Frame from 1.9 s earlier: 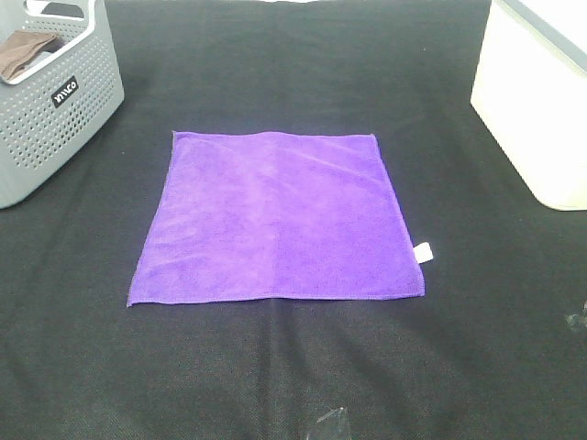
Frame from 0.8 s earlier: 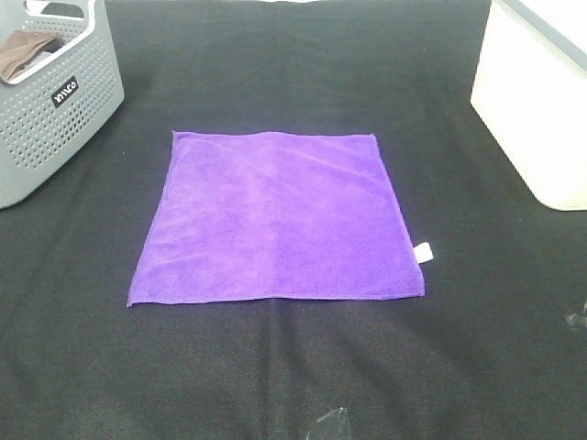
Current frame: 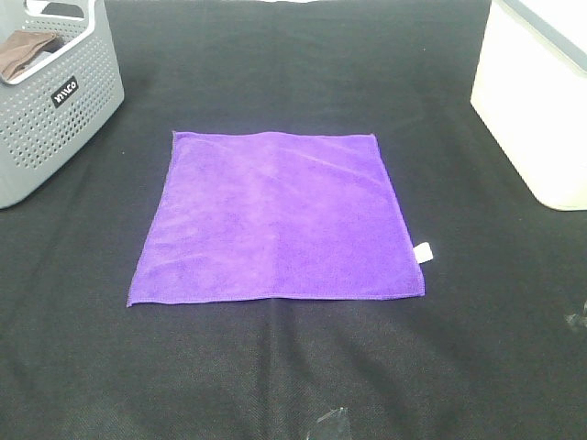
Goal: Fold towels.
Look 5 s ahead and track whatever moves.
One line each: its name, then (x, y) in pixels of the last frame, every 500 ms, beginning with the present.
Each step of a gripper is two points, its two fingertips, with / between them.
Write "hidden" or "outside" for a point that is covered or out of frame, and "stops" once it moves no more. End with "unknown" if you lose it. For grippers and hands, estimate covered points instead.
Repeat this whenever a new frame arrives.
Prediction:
left gripper: outside outside outside outside outside (20, 251)/(0, 275) (59, 252)/(29, 278) (101, 253)/(61, 280) (136, 255)/(87, 282) (141, 255)/(90, 281) (146, 256)/(93, 280)
right gripper: outside outside outside outside outside (475, 160)/(541, 192) (465, 182)/(525, 217) (454, 206)/(509, 244) (445, 230)/(495, 270) (439, 236)/(486, 276) (420, 240)/(463, 273)

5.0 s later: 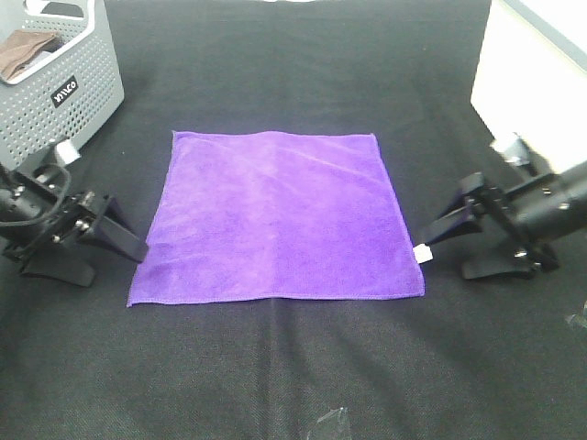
purple towel: (276, 220) (280, 219) (281, 218) (278, 220) (278, 210) (274, 188) (278, 170) (278, 182) stops
left gripper: (146, 256)/(93, 280) (219, 264)/(166, 292) (204, 286)/(185, 301) (177, 296)/(171, 306) (165, 250)/(159, 261) (183, 159)/(176, 168) (209, 128)/(203, 136) (217, 155)/(207, 163) (215, 166)/(181, 170) (177, 161)/(125, 154) (185, 168)/(144, 182)
right gripper: (420, 240)/(463, 273) (367, 254)/(413, 268) (379, 270)/(397, 279) (388, 265)/(394, 272) (387, 218)/(395, 223) (376, 141)/(384, 146) (368, 124)/(375, 130) (366, 162)/(377, 169) (354, 161)/(391, 169) (374, 138)/(417, 147) (381, 137)/(426, 146)

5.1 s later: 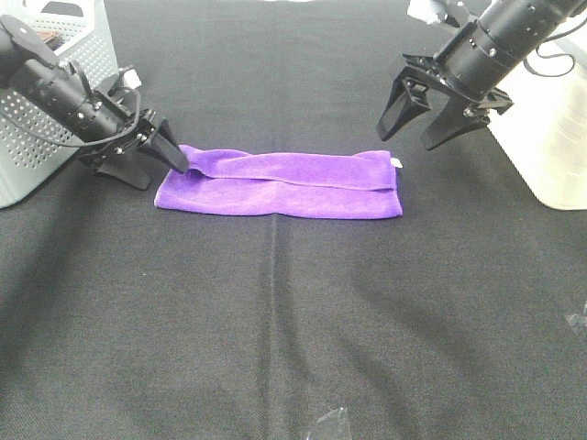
purple towel: (279, 184) (281, 184) (287, 183) (253, 175) (228, 170) (256, 184) (273, 189) stops
left gripper: (186, 169)/(148, 186) (205, 172)/(168, 189) (215, 184)/(198, 187) (181, 157)/(168, 160) (164, 137)/(152, 139) (257, 164)/(228, 162) (313, 163)/(275, 159) (299, 121)/(256, 120) (274, 127)/(230, 127) (234, 101)/(186, 95) outside
right gripper: (382, 137)/(427, 147) (382, 141)/(427, 152) (384, 147)/(429, 158) (385, 153)/(430, 165) (387, 157)/(431, 170) (386, 156)/(430, 169) (390, 135)/(435, 149) (398, 109)/(444, 123) (409, 101)/(459, 112) (440, 84)/(500, 86) outside

